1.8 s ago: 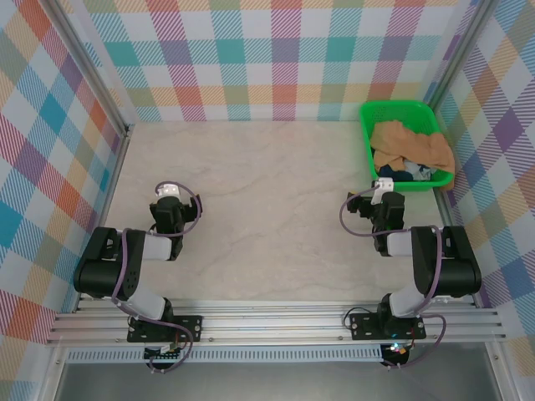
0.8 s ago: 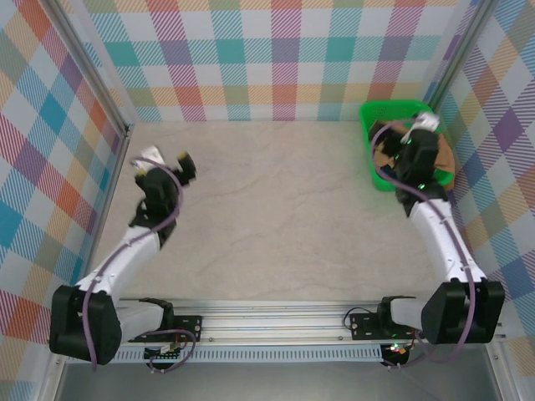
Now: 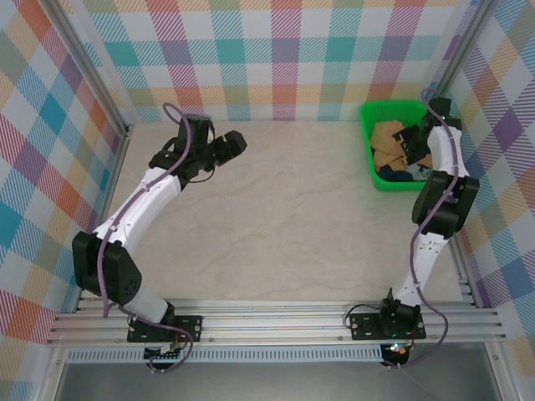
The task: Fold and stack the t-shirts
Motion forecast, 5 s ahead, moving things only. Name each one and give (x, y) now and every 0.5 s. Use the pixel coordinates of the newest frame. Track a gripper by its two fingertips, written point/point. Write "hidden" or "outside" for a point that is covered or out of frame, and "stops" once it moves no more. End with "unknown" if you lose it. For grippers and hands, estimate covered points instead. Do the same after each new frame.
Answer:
orange printed t-shirt: (410, 149) (407, 147) (372, 106) (284, 133) (242, 186) (253, 204) (259, 200) (262, 190) (297, 170) (296, 169) (243, 194)
robot's left gripper: (222, 155)/(242, 143) (219, 155)/(237, 144) (215, 157)/(232, 146) (163, 158)/(185, 142) (178, 189)/(197, 176) (235, 208)/(250, 194) (269, 196)/(274, 191) (273, 162)/(273, 162) (261, 136)/(261, 136) (203, 155)/(204, 154) (182, 189)/(192, 176)
robot's right gripper: (397, 143)/(405, 157) (398, 148)/(398, 148) (375, 60)/(376, 61) (283, 56)/(283, 56) (287, 185)/(288, 185) (304, 199)/(305, 199) (307, 198)/(307, 198) (326, 156)/(327, 156) (351, 105)/(351, 105) (282, 102)/(291, 106) (283, 184)/(295, 191)

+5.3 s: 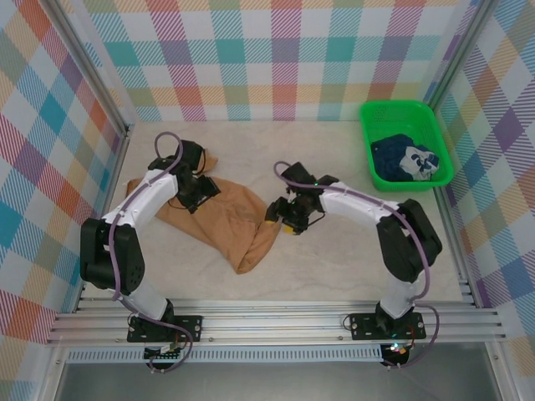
orange printed t-shirt: (211, 210) (224, 201) (259, 195) (259, 195) (259, 194) (259, 194) (259, 194) (259, 194) (259, 194) (264, 198) (268, 203)
robot's left gripper: (200, 206)/(214, 196) (187, 192)/(198, 182) (182, 178)/(191, 171) (225, 177)/(237, 175) (218, 179)/(230, 176) (216, 178)/(228, 176) (216, 178)/(227, 175) (216, 180)/(227, 177) (213, 182)/(225, 178) (196, 178)/(210, 170) (212, 195)/(225, 189)
robot's right gripper: (270, 222)/(284, 229) (290, 215)/(290, 215) (322, 178)/(336, 184) (320, 181)/(332, 189) (319, 187)/(326, 192) (316, 180)/(322, 183) (317, 183)/(323, 186) (318, 183)/(321, 184) (319, 178)/(319, 178) (319, 217)/(320, 217) (344, 260)/(344, 260)

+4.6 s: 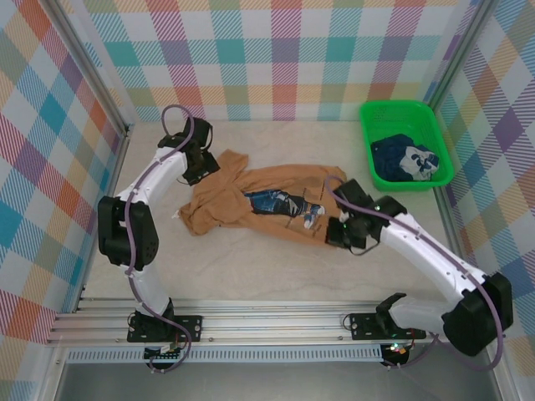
orange printed t-shirt: (265, 200) (269, 204) (273, 207) (275, 209) (273, 201) (269, 193) (266, 203) (264, 210) stops
robot's left gripper: (197, 178)/(211, 170) (215, 200)/(229, 195) (184, 236)/(198, 224) (188, 246)/(197, 237) (178, 211)/(178, 210) (169, 226)/(172, 224) (213, 195)/(226, 191) (240, 206)/(252, 207) (242, 209)/(242, 209) (239, 233)/(239, 233) (220, 236)/(232, 232)
robot's right gripper: (331, 241)/(332, 241) (345, 259)/(345, 259) (357, 256)/(357, 256) (354, 245)/(354, 245) (359, 226)/(359, 226) (360, 239)/(360, 239) (359, 246)/(359, 246) (358, 245)/(358, 245) (356, 237)/(356, 237) (359, 213)/(359, 213) (360, 212)/(361, 213)

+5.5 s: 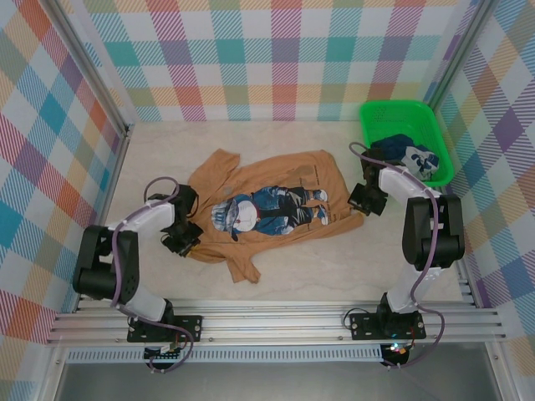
orange printed t-shirt: (264, 207) (263, 186) (267, 180) (267, 180) (266, 180) (264, 183) (261, 186) (259, 187) stops
robot's left gripper: (188, 252)/(191, 249) (178, 202)/(182, 200) (195, 224)/(202, 219) (216, 224)/(222, 218) (215, 219)/(216, 219) (197, 232)/(198, 232) (202, 251)/(220, 242) (196, 242)/(202, 236) (174, 227)/(188, 220) (190, 262)/(196, 255) (197, 266)/(204, 259)
robot's right gripper: (361, 211)/(361, 211) (356, 210)/(356, 211) (353, 205)/(353, 205) (353, 211)/(353, 211) (353, 212)/(353, 212) (352, 206)/(353, 207) (356, 208)/(356, 208) (357, 207)/(357, 207) (349, 206)/(349, 206) stops

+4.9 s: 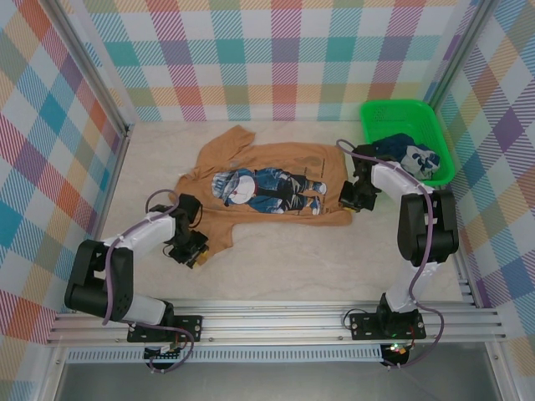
orange printed t-shirt: (257, 188) (259, 185) (255, 180) (239, 174) (230, 161) (264, 99) (269, 130) (266, 158) (263, 186) (258, 203) (237, 154)
robot's left gripper: (196, 263)/(202, 257) (199, 264)/(201, 262) (173, 180)/(173, 179) (111, 103)/(112, 103) (140, 38)/(140, 38) (146, 13)/(146, 13) (177, 146)/(178, 146) (200, 267)/(200, 267) (209, 254)/(209, 254) (207, 206)/(207, 206) (92, 62)/(93, 62)
robot's right gripper: (348, 209)/(348, 209) (348, 210)/(348, 211) (350, 182)/(350, 182) (376, 120)/(376, 120) (354, 93)/(355, 93) (387, 61)/(387, 62) (363, 145)/(363, 146) (343, 237)/(343, 237) (355, 244)/(355, 244) (357, 218)/(357, 218) (348, 125)/(348, 125)

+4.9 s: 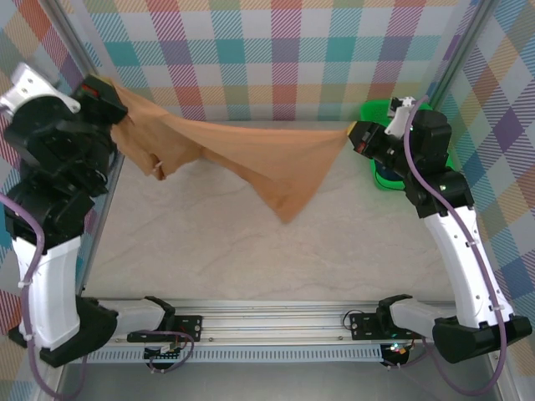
orange printed t-shirt: (238, 152) (226, 166) (291, 102) (289, 146) (288, 190) (280, 204) (262, 172) (222, 145) (222, 83) (234, 109) (247, 160)
robot's left gripper: (100, 78)/(100, 78) (182, 55)/(182, 55) (190, 11)/(190, 11) (191, 173)/(191, 173) (219, 252)/(219, 252) (222, 235)/(222, 235) (152, 127)/(152, 127) (99, 11)/(99, 11) (106, 19)/(106, 19) (123, 69)/(123, 68) (186, 269)/(186, 269)
robot's right gripper: (351, 127)/(352, 127) (338, 116)/(338, 116) (398, 78)/(398, 78) (340, 185)/(340, 186) (372, 233)/(372, 234) (371, 247)/(371, 247) (362, 155)/(362, 156) (361, 88)/(361, 88) (338, 41)/(338, 42) (358, 78)/(358, 79) (331, 231)/(331, 231)

